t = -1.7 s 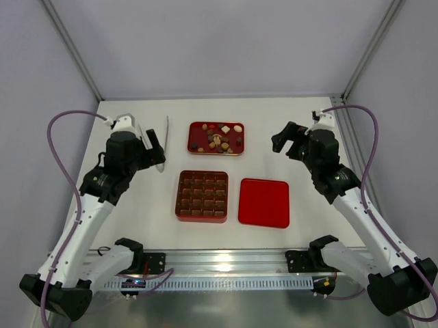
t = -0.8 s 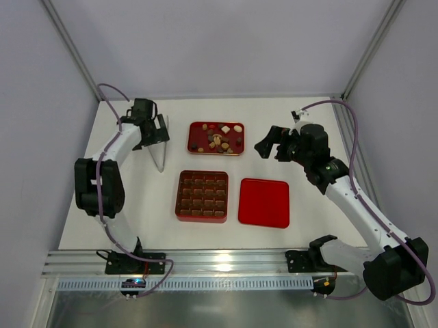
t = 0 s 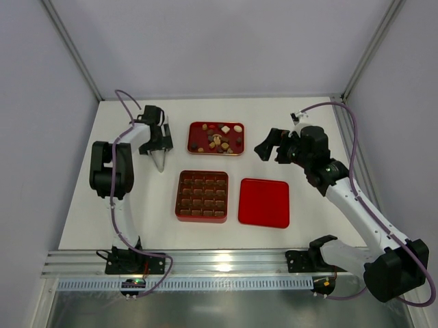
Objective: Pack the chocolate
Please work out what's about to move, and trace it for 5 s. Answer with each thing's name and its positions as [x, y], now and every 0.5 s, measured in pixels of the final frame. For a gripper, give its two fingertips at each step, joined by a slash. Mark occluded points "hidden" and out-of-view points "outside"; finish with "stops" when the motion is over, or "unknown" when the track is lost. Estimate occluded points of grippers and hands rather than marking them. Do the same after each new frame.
metal tongs: [157, 143] [156, 143] [153, 138] [155, 127] [179, 126] [196, 131] [202, 137] [204, 140] [202, 139] [200, 137] [189, 153]
oval caramel chocolate: [212, 145] [212, 145] [212, 145] [212, 145] [212, 145] [212, 145] hidden hidden hidden hidden [198, 148]
robot's left gripper: [149, 154]/[167, 150] [153, 153]/[165, 151] [147, 144]/[158, 141] [153, 142]/[163, 141] [177, 135]/[187, 135] [195, 145]/[204, 146] [199, 152]/[209, 153] [201, 154]/[208, 155] [202, 152]/[208, 153] [201, 149]/[206, 149] [187, 155]/[193, 156]

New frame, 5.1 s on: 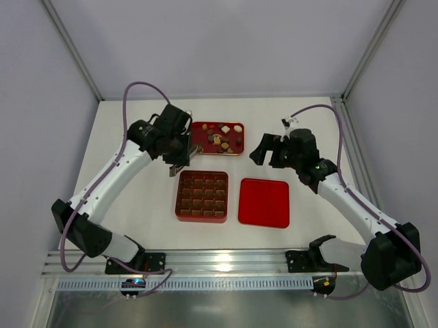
metal tongs: [185, 160] [178, 175] [172, 186] [172, 187] [179, 173] [200, 146] [204, 133] stops
oval caramel chocolate: [198, 148] [190, 163] [184, 175] [186, 179] stops
robot's left gripper: [183, 163]/[189, 164] [171, 182]/[176, 183] [170, 190]/[175, 190] [169, 191]/[177, 191] [174, 176]/[182, 177] [198, 149]/[206, 149] [200, 140]/[209, 141] [200, 143]/[208, 144] [201, 144]/[208, 146] stops

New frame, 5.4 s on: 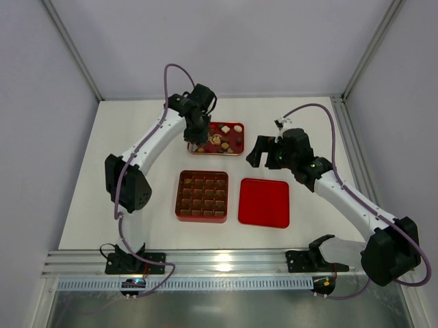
metal tongs: [201, 135] [189, 152] [184, 168] [184, 181] [185, 179] [195, 163] [216, 139] [216, 139] stops
dark chocolate: hidden [196, 150] [197, 158] [198, 172] [199, 179] stops
robot's left gripper: [196, 144]/[202, 145] [186, 156]/[192, 156] [181, 175]/[187, 176] [181, 186]/[188, 187] [179, 185]/[188, 187] [188, 163]/[198, 164] [211, 144]/[220, 145] [210, 148]/[219, 149] [211, 151]/[219, 153] stops

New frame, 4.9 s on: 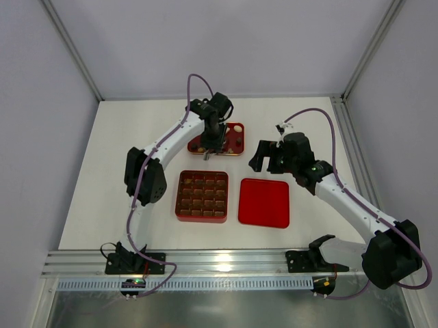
metal tongs: [216, 143] [214, 140] [213, 139] [212, 140] [211, 141] [210, 139] [207, 138] [199, 148] [194, 172] [196, 179] [196, 180]
round caramel chocolate: hidden hidden hidden hidden hidden hidden hidden [211, 140] [209, 165] [211, 174] [209, 180]
robot's left gripper: [211, 152]/[217, 154] [209, 149]/[215, 150] [208, 149]/[215, 150] [206, 150]/[214, 152] [206, 151]/[212, 152] [207, 147]/[212, 148] [205, 145]/[211, 146] [193, 152]/[199, 153] [190, 176]/[196, 178] [192, 183]/[198, 185] [189, 185]/[199, 187]

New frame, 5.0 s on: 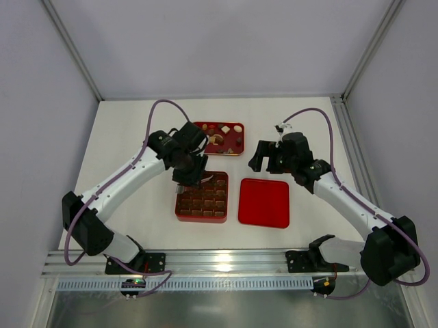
metal tongs: [195, 182] [202, 161] [208, 140] [211, 134] [213, 135] [215, 135] [214, 136] [213, 135] [210, 132] [208, 132] [207, 148]
robot's left gripper: [189, 185]/[199, 188] [193, 162]/[204, 164] [205, 142]/[215, 143] [206, 146]/[215, 147] [209, 146]/[218, 147] [211, 146]/[220, 146] [211, 146]/[218, 147] [212, 146]/[217, 146] [209, 142]/[214, 143] [207, 139]/[212, 139] [204, 151]/[209, 152]

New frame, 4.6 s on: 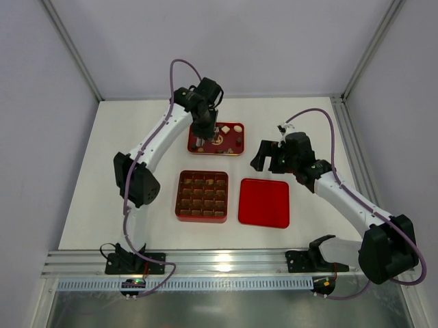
metal tongs: [207, 133] [207, 152] [207, 172] [208, 180] [208, 180] [208, 179] [208, 176] [208, 140] [208, 130] stops
brown milk chocolate: hidden hidden [219, 169] [220, 172] [220, 173] [220, 176] [220, 181] stops
robot's left gripper: [206, 140]/[211, 141] [204, 154]/[209, 154] [203, 176]/[208, 178] [206, 183]/[210, 184] [205, 183]/[210, 185] [204, 183]/[211, 185] [203, 177]/[211, 180] [201, 139]/[211, 141] [201, 141]/[210, 142] stops

